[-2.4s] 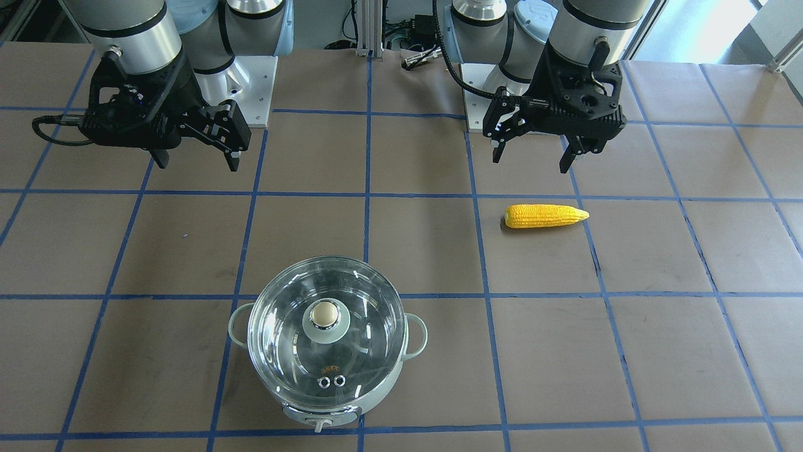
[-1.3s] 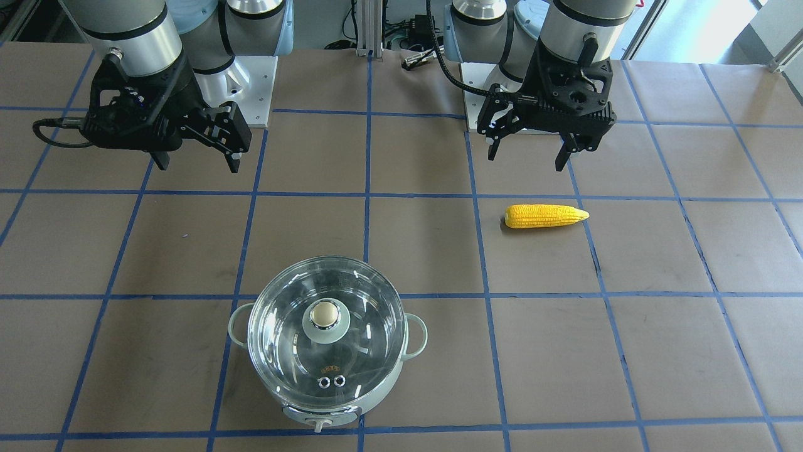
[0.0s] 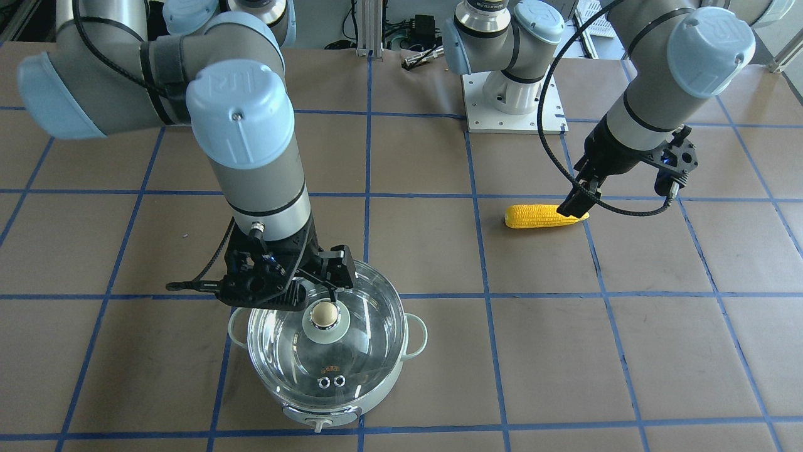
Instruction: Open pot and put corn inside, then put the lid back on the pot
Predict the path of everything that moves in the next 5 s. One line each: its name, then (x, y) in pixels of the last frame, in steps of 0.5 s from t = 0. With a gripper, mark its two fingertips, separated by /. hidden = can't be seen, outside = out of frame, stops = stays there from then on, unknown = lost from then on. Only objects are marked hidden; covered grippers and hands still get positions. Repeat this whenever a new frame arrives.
glass pot lid with knob: (326, 330) (326, 330) (326, 330) (326, 330) (327, 330) (322, 323) (289, 278) (256, 232) (224, 209) (192, 194) (186, 191)
yellow corn cob: (546, 216) (546, 216) (546, 216) (546, 216) (546, 214) (548, 213) (566, 219) (584, 224) (568, 243) (540, 267) (466, 298)
robot's left gripper: (577, 172)/(563, 212) (564, 172)/(563, 215) (558, 184)/(566, 225) (547, 193)/(556, 230) (540, 193)/(548, 229) (537, 201)/(542, 224) (541, 208)/(544, 222) (569, 217)/(573, 233) (585, 238)/(591, 255) (544, 265)/(552, 283) (447, 291)/(452, 311)
robot's right gripper: (333, 301)/(271, 295) (347, 333)/(288, 325) (355, 331)/(301, 323) (351, 331)/(301, 324) (341, 332)/(307, 326) (341, 331)/(311, 326) (328, 299)/(294, 295) (282, 231)/(247, 226) (205, 188)/(170, 183) (197, 183)/(162, 179) (196, 183)/(161, 178)

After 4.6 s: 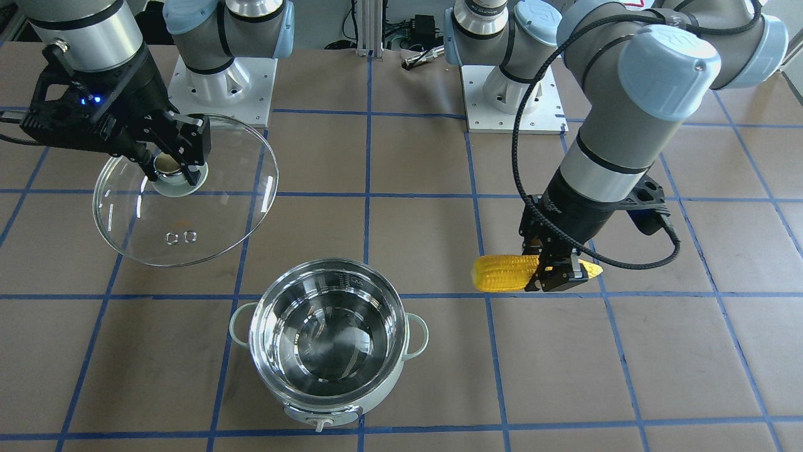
glass pot lid with knob: (186, 191) (186, 191) (186, 191) (186, 190) (187, 190) (187, 190) (187, 190) (188, 190) (188, 190) (188, 190) (215, 212)
yellow corn cob: (534, 272) (448, 304) (382, 327) (361, 327) (341, 328) (337, 327) (335, 326) (331, 338) (327, 350) stops
robot's left gripper: (526, 269)/(534, 288) (431, 299)/(436, 320) (368, 325)/(371, 346) (344, 324)/(345, 344) (336, 325)/(338, 345) (334, 324)/(336, 344) (333, 323)/(334, 342) (335, 318)/(336, 341) (339, 301)/(343, 352) (365, 288)/(368, 341) (484, 276)/(496, 334)

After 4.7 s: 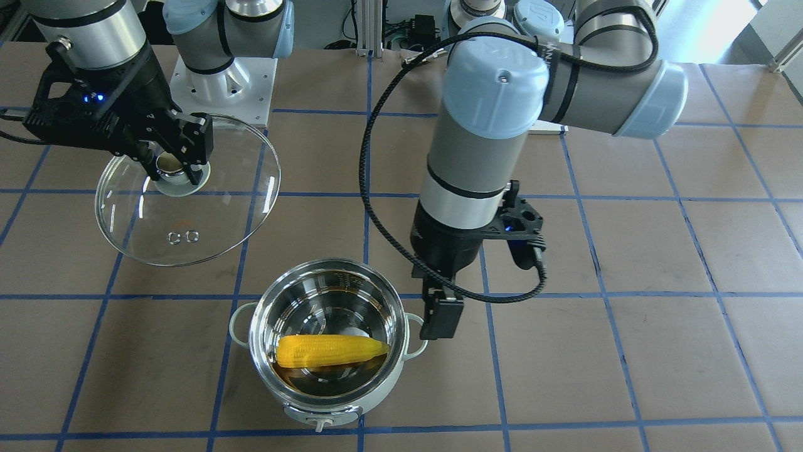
glass pot lid with knob: (188, 190) (237, 231) (286, 273) (330, 312) (328, 318) (327, 323) stops
robot's left gripper: (417, 281)/(424, 336) (519, 261)/(525, 318) (564, 227)/(548, 274) (602, 195)/(551, 220) (597, 180)/(537, 189) (590, 172)/(529, 176) (589, 172)/(528, 175) (590, 176)/(529, 179) (588, 181)/(526, 181) (579, 183)/(518, 181) (578, 182)/(517, 181)
robot's right gripper: (199, 182)/(164, 178) (197, 197)/(162, 193) (264, 267)/(231, 260) (342, 310)/(312, 301) (340, 318)/(310, 310) (341, 323)/(311, 315) (339, 325)/(310, 317) stops

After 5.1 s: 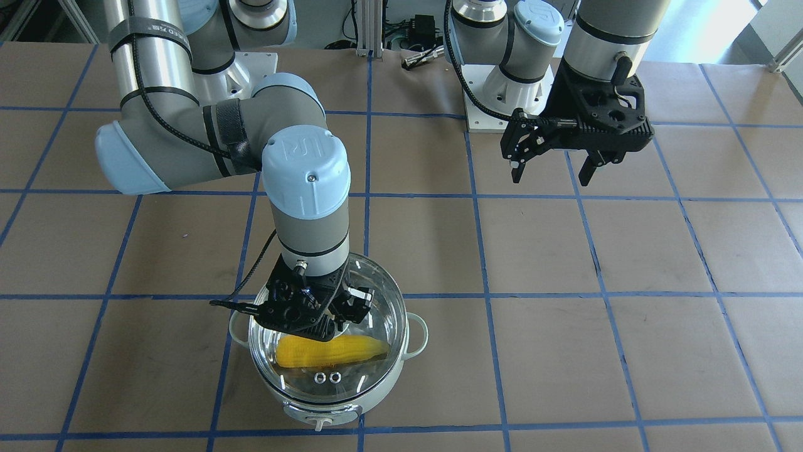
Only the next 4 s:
robot's right gripper: (340, 329)/(310, 322) (340, 331)/(310, 324) (338, 333)/(308, 325) (338, 334)/(309, 327) (338, 333)/(309, 326) (343, 332)/(300, 322) (311, 286)/(249, 276) (249, 178)/(186, 167) (245, 154)/(182, 144)

